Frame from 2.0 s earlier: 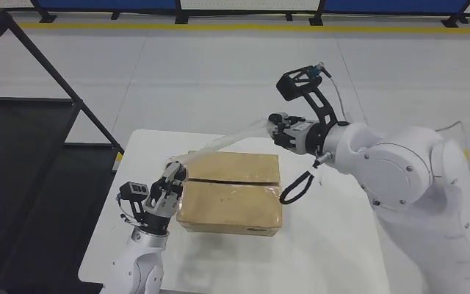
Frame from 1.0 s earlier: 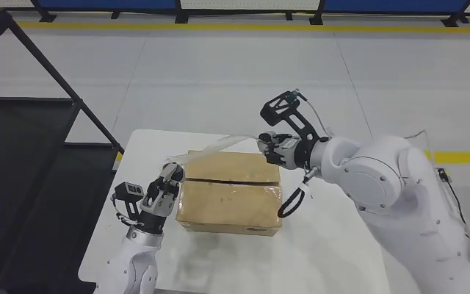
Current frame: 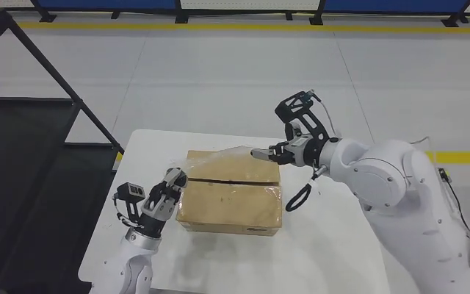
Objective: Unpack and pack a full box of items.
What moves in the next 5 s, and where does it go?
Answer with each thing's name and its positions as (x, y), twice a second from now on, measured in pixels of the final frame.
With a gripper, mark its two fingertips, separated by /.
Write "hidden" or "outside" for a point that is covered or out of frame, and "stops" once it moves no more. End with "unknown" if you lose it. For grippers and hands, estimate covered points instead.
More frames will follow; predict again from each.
clear tape strip: (214, 157) (223, 177) (227, 173) (231, 168) (231, 166) (224, 172) (200, 166) (203, 168) (206, 170) (219, 169) (225, 168)
robot's left gripper: (179, 167)/(179, 167) (196, 178)/(195, 178) (223, 173)/(223, 173) (218, 166)/(219, 166) (214, 167)/(214, 167) (216, 170)/(216, 170) (199, 152)/(199, 152) (187, 140)/(187, 140) (201, 142)/(200, 142) (214, 142)/(214, 141) (220, 141)/(219, 140)
robot's right gripper: (251, 155)/(289, 130) (246, 158)/(281, 131) (242, 162)/(276, 130) (247, 174)/(277, 136) (247, 167)/(280, 135) (246, 162)/(282, 131) (243, 165)/(277, 135) (250, 176)/(269, 139) (244, 196)/(254, 150) (238, 207)/(242, 157) (235, 226)/(232, 173)

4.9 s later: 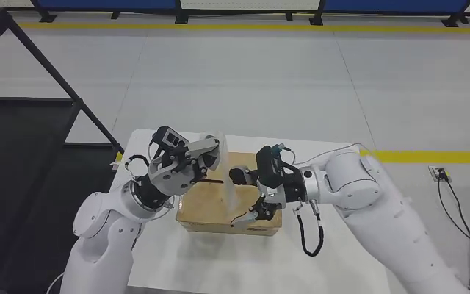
clear tape strip: (226, 168) (220, 168) (221, 172) (223, 171) (225, 171) (224, 165) (224, 155) (223, 154) (223, 159) (225, 165) (225, 166)
robot's left gripper: (220, 141)/(220, 141) (216, 139)/(215, 139) (216, 139)/(216, 139) (222, 141)/(222, 141) (224, 140)/(224, 139) (218, 136)/(218, 135) (208, 138)/(207, 138) (195, 148)/(195, 147) (194, 151)/(194, 150) (192, 160)/(192, 160) (188, 162)/(188, 162)
robot's right gripper: (234, 228)/(231, 172) (231, 210)/(230, 194) (231, 210)/(230, 203) (230, 206)/(228, 191) (229, 206)/(227, 195) (230, 189)/(230, 188) (242, 174)/(242, 174) (250, 174)/(250, 174) (250, 175)/(250, 174) (251, 180)/(251, 180) (250, 179)/(250, 179)

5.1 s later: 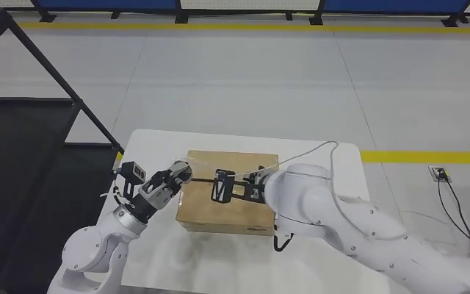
clear tape strip: (225, 165) (226, 173) (228, 177) (226, 178) (225, 180) stops
robot's left gripper: (188, 162)/(188, 162) (192, 169)/(192, 168) (193, 173)/(193, 173) (191, 173)/(191, 172) (190, 176)/(190, 175) (186, 176)/(186, 175) stops
robot's right gripper: (250, 181)/(250, 180) (256, 179)/(256, 179) (249, 184)/(249, 183) (249, 186)/(249, 185) (245, 183)/(245, 182) (243, 185)/(243, 185) stops

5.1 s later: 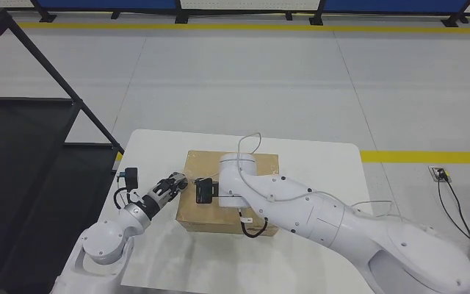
clear tape strip: (222, 181) (222, 181) (220, 180) (219, 179) (219, 178) (221, 177) (222, 176) (223, 177) (225, 177) (227, 175) (228, 169)
robot's left gripper: (184, 174)/(184, 174) (182, 175)/(182, 171) (173, 172)/(174, 167) (160, 161)/(160, 157) (180, 166)/(180, 163) (180, 163)/(180, 160) (179, 159)/(179, 156) (165, 169)/(164, 155) (159, 160)/(155, 151) stops
robot's right gripper: (242, 187)/(242, 187) (241, 186)/(241, 186) (240, 185)/(240, 184) (239, 185)/(239, 185) (238, 183)/(238, 183) (236, 179)/(236, 179) (236, 177)/(236, 177) (238, 177)/(238, 177) (239, 177)/(239, 176) (239, 176)/(239, 175) (243, 173)/(243, 173)

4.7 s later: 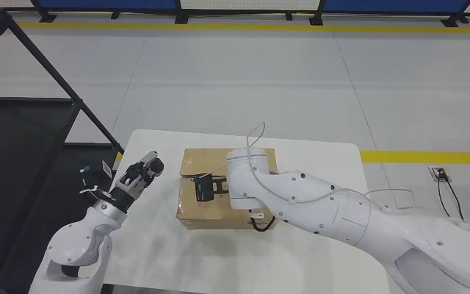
clear tape strip: (228, 173) (228, 165) (232, 156) (225, 155) (219, 154) (212, 153) (210, 155) (208, 158) (209, 164) (210, 162) (214, 157)
robot's left gripper: (158, 160)/(155, 151) (157, 161)/(154, 152) (162, 164)/(158, 154) (172, 173)/(166, 164) (182, 167)/(179, 162) (178, 150)/(174, 145) (176, 143)/(168, 137) (172, 140)/(170, 139) (175, 154)/(175, 154) (153, 143)/(151, 142) (159, 165)/(147, 154)
robot's right gripper: (241, 176)/(240, 176) (242, 168)/(242, 168) (239, 159)/(239, 159) (236, 152)/(236, 151) (230, 152)/(230, 152) (223, 155)/(223, 154) (220, 159)/(220, 159) (226, 163)/(226, 162) (232, 159)/(232, 159) (236, 156)/(236, 156) (240, 154)/(240, 154)

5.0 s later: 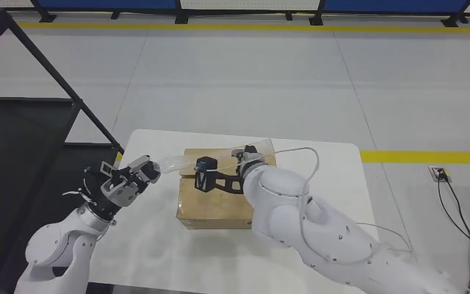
clear tape strip: (214, 157) (217, 157) (220, 162) (222, 168) (224, 174) (225, 176) stops
robot's left gripper: (159, 165)/(147, 154) (163, 173)/(152, 161) (163, 166)/(163, 166) (167, 170)/(167, 170) (171, 171)/(171, 171) (173, 173)/(173, 173) (174, 173)/(174, 173) stops
robot's right gripper: (240, 154)/(240, 154) (241, 154)/(241, 154) (240, 162)/(240, 161) (239, 174)/(239, 173) (240, 176)/(240, 176) (241, 176)/(241, 176) (242, 177)/(242, 177) (243, 184)/(243, 171) (245, 182)/(245, 169) (249, 183)/(250, 167) (250, 193)/(258, 157)

